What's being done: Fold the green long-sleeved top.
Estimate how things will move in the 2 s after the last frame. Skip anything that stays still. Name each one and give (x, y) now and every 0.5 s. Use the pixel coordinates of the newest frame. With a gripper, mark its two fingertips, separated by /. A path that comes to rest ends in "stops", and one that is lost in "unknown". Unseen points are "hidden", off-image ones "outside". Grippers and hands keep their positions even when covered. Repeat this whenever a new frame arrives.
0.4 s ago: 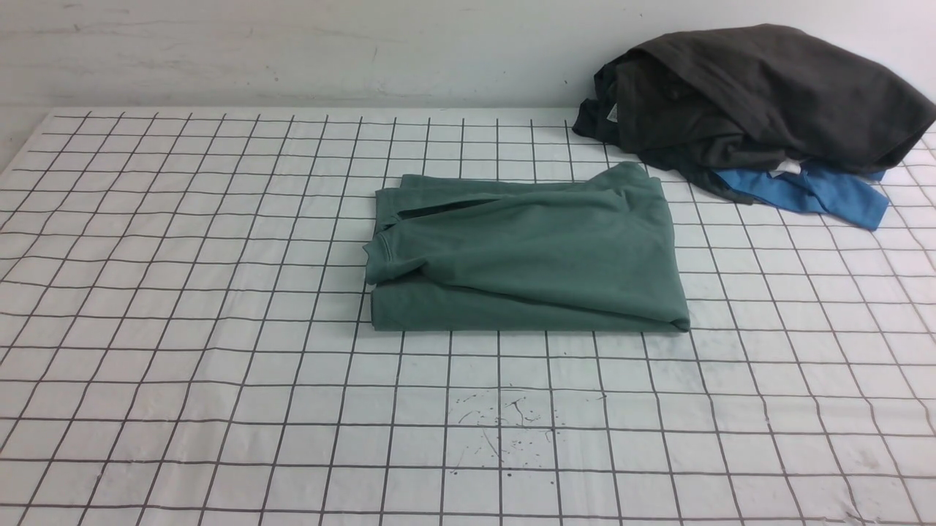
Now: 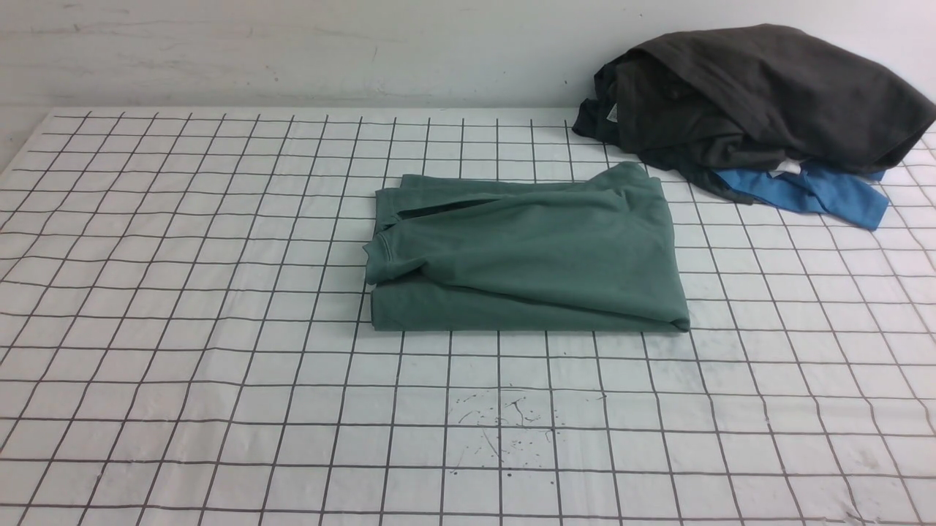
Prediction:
robot's left gripper: outside (71, 520)/(72, 520) outside outside outside

